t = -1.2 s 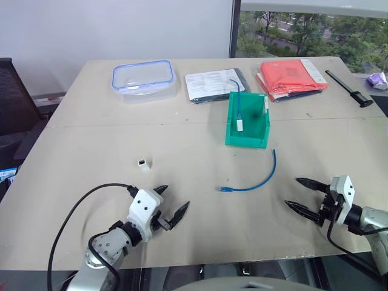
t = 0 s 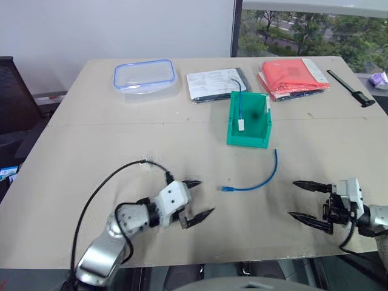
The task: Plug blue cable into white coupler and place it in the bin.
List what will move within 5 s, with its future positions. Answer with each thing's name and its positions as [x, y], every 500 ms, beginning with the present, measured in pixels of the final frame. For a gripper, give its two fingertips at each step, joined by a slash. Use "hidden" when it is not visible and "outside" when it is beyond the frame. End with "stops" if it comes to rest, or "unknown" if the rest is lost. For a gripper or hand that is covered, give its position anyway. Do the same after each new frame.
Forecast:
blue network cable: [260, 184] [260, 184] [262, 177] [268, 161] [276, 150] [279, 144] [275, 137] [271, 132] [270, 129] [265, 127] [250, 132]
white coupler: [144, 164] [144, 164] [144, 164] [144, 164] [144, 164] [144, 164] [144, 164] [144, 164] [158, 161] [190, 163] [227, 179]
left gripper: [202, 182]/[215, 208] [223, 180]/[228, 201] [232, 181]/[233, 189] [245, 174]/[246, 177] [251, 168]/[253, 170] [240, 174]/[247, 185] [166, 179]/[190, 187] [127, 168]/[157, 166] [147, 159]/[169, 159] [187, 160]/[197, 164] [231, 175]/[234, 185]
right gripper: [293, 182]/[287, 212] [287, 185]/[287, 220] [278, 186]/[275, 214] [259, 174]/[255, 189] [251, 157]/[250, 163] [253, 155]/[252, 158] [250, 148]/[249, 152] [246, 144]/[245, 148] [243, 144]/[243, 147] [237, 148]/[236, 152] [227, 163]/[226, 169]

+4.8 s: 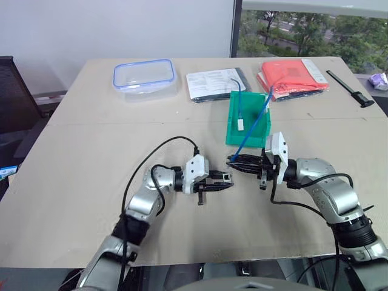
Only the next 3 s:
blue network cable: [254, 126] [244, 141] [235, 144] [239, 144] [253, 80] [250, 103] [247, 102]
white coupler: [227, 178] [228, 181] [228, 182] [224, 181] [234, 129] [247, 132] [247, 132]
left gripper: [231, 174]/[233, 184] [232, 176]/[235, 187] [231, 178]/[234, 188] [229, 173]/[235, 192] [210, 130]/[223, 146] [201, 121]/[219, 133] [184, 155]/[201, 167]
right gripper: [227, 158]/[226, 163] [226, 172]/[226, 178] [225, 174]/[226, 180] [222, 171]/[222, 176] [234, 113]/[233, 116] [248, 93]/[249, 96] [293, 133]/[279, 147]

